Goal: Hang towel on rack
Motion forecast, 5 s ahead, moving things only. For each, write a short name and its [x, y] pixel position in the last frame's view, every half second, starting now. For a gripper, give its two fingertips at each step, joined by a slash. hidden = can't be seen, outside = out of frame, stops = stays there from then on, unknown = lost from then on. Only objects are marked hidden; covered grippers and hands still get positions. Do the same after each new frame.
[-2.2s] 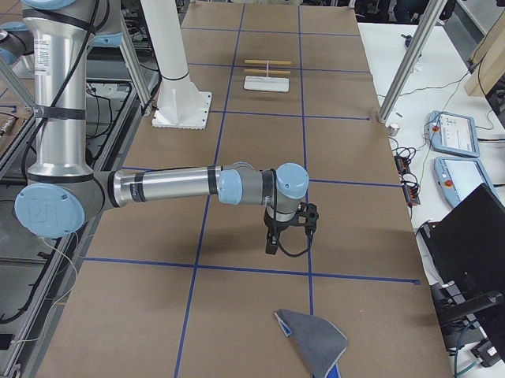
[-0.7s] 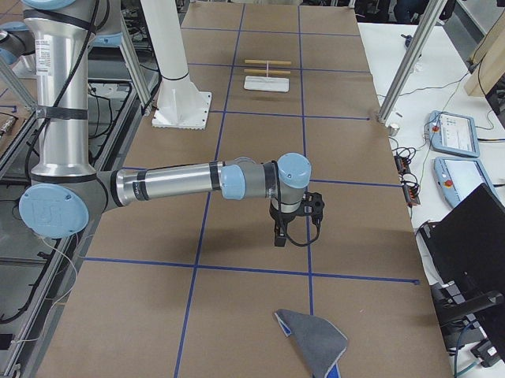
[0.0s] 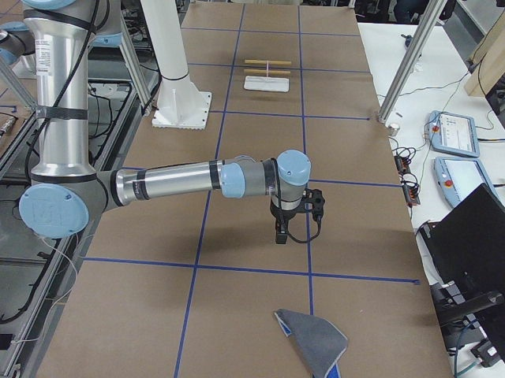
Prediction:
grey and blue towel: [315, 340] [315, 340] [315, 340] [315, 340] [315, 340] [315, 340] [315, 340] [315, 340] [315, 340] [323, 294] [333, 222]
robot's right gripper: [279, 214]/[279, 240] [279, 221]/[276, 246] [281, 241]/[275, 267] [280, 280]/[273, 307] [282, 293]/[274, 320] [291, 297]/[283, 323] [288, 302]/[280, 327] [285, 307]/[279, 325] [282, 312]/[280, 316] [304, 274]/[304, 275] [333, 191]/[333, 192]

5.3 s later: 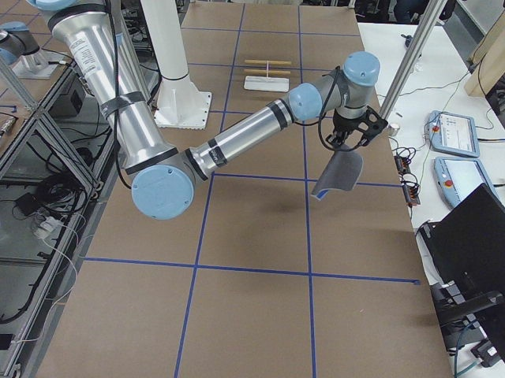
grey and blue towel: [340, 172] [332, 145] [323, 118] [315, 92] [310, 81] [305, 73] [299, 66] [294, 58] [291, 54] stops
robot's left gripper: outside [304, 4]/[312, 3] [307, 13]/[309, 10] [304, 14]/[308, 7] [299, 10]/[309, 1] [297, 12]/[311, 3] [298, 19]/[314, 9] [294, 28]/[312, 18] [287, 34]/[305, 24] [283, 38]/[300, 28] [281, 40]/[299, 30]
robot's right gripper: [338, 143]/[338, 144] [327, 95]/[327, 95] [318, 81]/[318, 81] [313, 69]/[312, 69] [308, 59]/[307, 59] [304, 53]/[303, 53] [297, 40]/[297, 41] [291, 32]/[291, 33] [288, 27]/[287, 27] [287, 24]/[286, 25] [286, 23]/[285, 23]

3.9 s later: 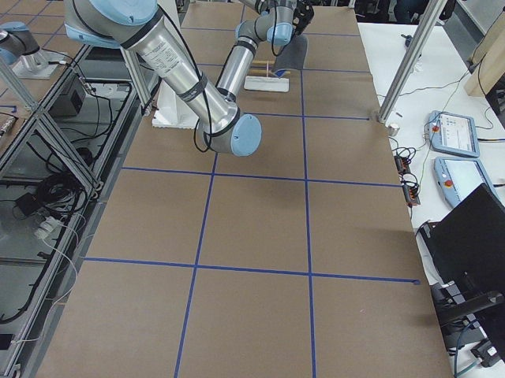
grey and blue towel: [291, 54] [290, 53] [289, 52] [288, 50] [286, 51] [287, 52] [294, 53] [287, 57] [280, 57] [273, 57] [267, 58]
robot's left gripper: [289, 32]/[307, 23] [283, 37]/[301, 28] [281, 40]/[299, 30] [282, 38]/[299, 28] [288, 36]/[294, 32] [291, 33]/[291, 33] [290, 31]/[290, 31] [286, 32]/[287, 32] [274, 40]/[274, 39] [263, 48]/[263, 48] [268, 52]/[268, 52]
robot's right gripper: [288, 28]/[288, 28] [287, 24]/[286, 25] [286, 23]/[285, 24] [285, 22]/[285, 23] [285, 23]/[284, 23] [285, 23]/[284, 23] [289, 19]/[281, 28] [293, 19]/[280, 37] [293, 42]/[280, 61] [292, 67]/[280, 85] [294, 85]/[280, 103]

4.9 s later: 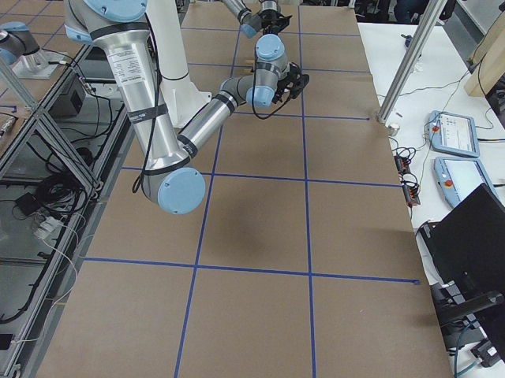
grey and blue towel: [267, 57] [267, 58] [268, 59] [268, 59] [270, 60] [272, 61] [274, 62] [275, 64] [275, 65] [275, 68] [275, 69]
robot's left gripper: [267, 52]/[267, 52] [269, 50]/[269, 50] [265, 46]/[265, 46] [269, 45]/[269, 44] [270, 48]/[270, 47] [272, 49]/[272, 49] [272, 49]/[272, 49] [273, 50]/[274, 50] [272, 50]/[276, 45] [280, 45]/[284, 38] [287, 36]/[288, 34]
robot's right gripper: [294, 83]/[280, 101] [296, 88]/[282, 106] [300, 88]/[287, 107] [305, 95]/[292, 113] [308, 98]/[295, 117] [308, 113]/[296, 131] [291, 158]/[284, 178] [281, 181]/[279, 203] stops

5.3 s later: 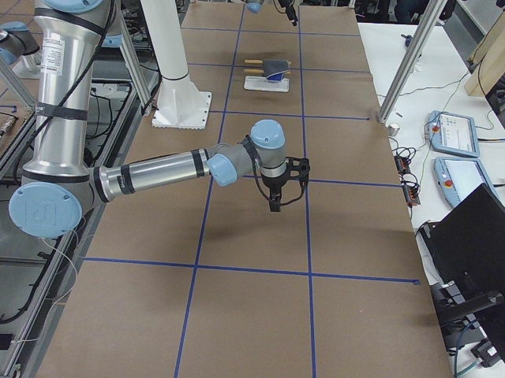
robot's left gripper: [294, 23]/[293, 27] [298, 3]/[294, 12] [290, 1]/[286, 9] [285, 4]/[281, 11] [285, 7]/[283, 12] [285, 7]/[283, 12] [286, 4]/[284, 8] stops
robot's right gripper: [279, 187]/[277, 210] [278, 198]/[278, 222] [276, 216]/[276, 241] [278, 215]/[278, 240] [280, 201]/[280, 225] [274, 187]/[275, 210] [271, 198]/[274, 222] [268, 206]/[270, 230] stops

